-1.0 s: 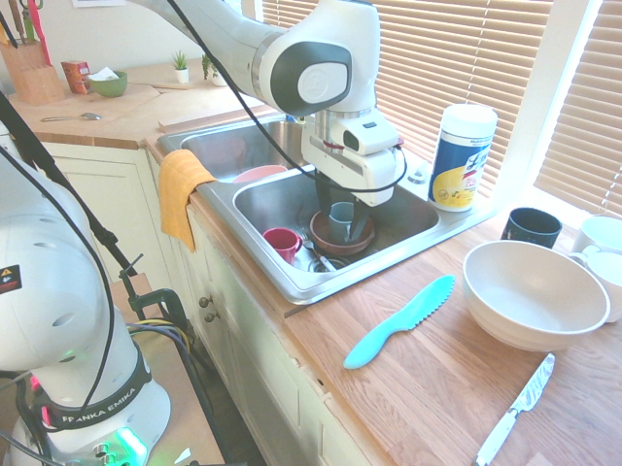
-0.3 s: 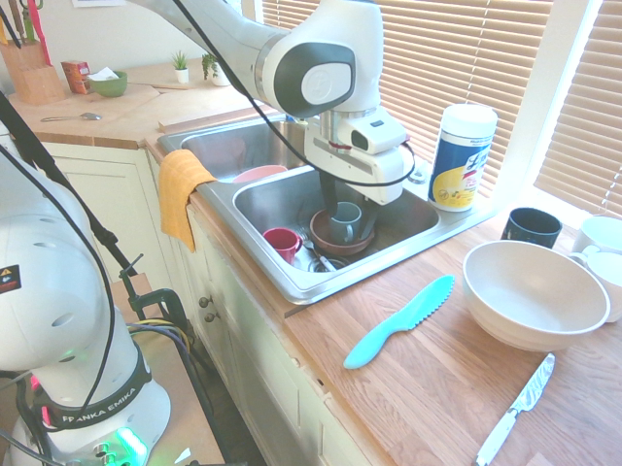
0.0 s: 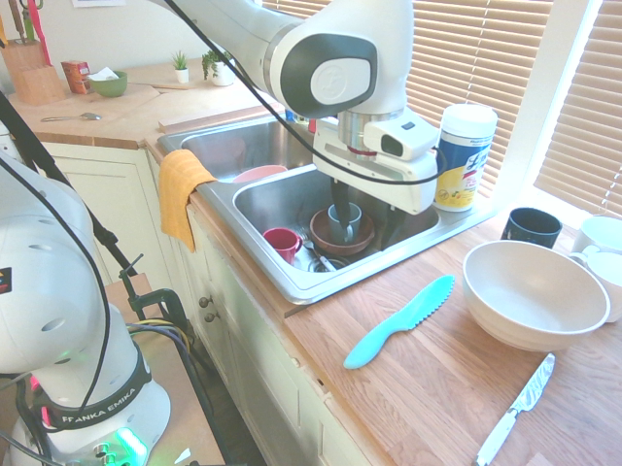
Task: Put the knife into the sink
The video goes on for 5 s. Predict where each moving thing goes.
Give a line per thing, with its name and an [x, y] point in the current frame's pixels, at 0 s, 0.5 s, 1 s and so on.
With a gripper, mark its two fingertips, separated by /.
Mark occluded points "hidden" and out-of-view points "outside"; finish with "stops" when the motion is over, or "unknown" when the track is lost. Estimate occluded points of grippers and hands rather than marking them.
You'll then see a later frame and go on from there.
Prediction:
turquoise plastic knife: [400, 320] [400, 320] [400, 320] [400, 320] [400, 320] [400, 320] [400, 320] [398, 318] [400, 312] [404, 276] [396, 227]
gripper: [385, 245]/[348, 224] [410, 299]/[369, 271] [405, 325]/[366, 295] [406, 339]/[368, 308] [407, 339]/[369, 308] [405, 336]/[373, 311] [399, 329]/[380, 314] [394, 324]/[386, 319] [396, 314]/[388, 309] [404, 271]/[396, 266] [404, 235]/[396, 230]

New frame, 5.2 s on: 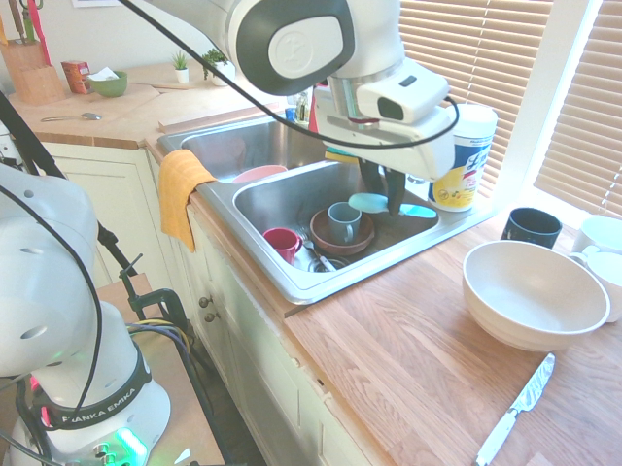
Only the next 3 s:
turquoise plastic knife: [392, 207] [369, 213] [345, 220] [338, 233] [341, 250] [344, 263] hidden
gripper: [393, 210]/[386, 206] [350, 179]/[345, 176] [332, 209]/[329, 205] [340, 236]/[337, 233] [339, 256]/[336, 252] [336, 264]/[333, 261] [337, 266]/[330, 256]

